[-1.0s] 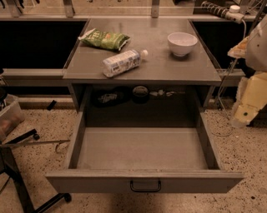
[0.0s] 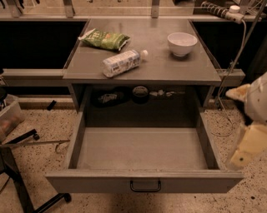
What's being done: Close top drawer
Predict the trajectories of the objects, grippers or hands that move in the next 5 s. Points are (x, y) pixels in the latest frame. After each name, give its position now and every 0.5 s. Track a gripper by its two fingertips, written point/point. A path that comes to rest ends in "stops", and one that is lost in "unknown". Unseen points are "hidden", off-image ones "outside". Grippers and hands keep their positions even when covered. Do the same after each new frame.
gray top drawer: (143, 139) (143, 139) (143, 139) (143, 139) (143, 139) (143, 139) (143, 135) (143, 130) (143, 128) (142, 120) (142, 113)
robot gripper: (227, 94)/(232, 167) (227, 115)/(233, 184) (228, 135)/(233, 202) (224, 157)/(230, 211) (212, 181)/(218, 211) (199, 188)/(207, 211) (188, 184)/(197, 211) (178, 174)/(187, 211) (174, 171)/(184, 211) (168, 158)/(176, 202) (161, 144)/(168, 191)

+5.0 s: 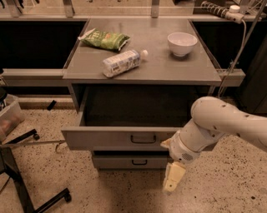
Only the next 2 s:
gray top drawer: (142, 113) (142, 112) (142, 111) (142, 102) (141, 98)
robot gripper: (161, 144)/(168, 191) (159, 140)/(165, 183) (157, 136)/(161, 175) (153, 121)/(155, 163) (146, 115)/(149, 155)

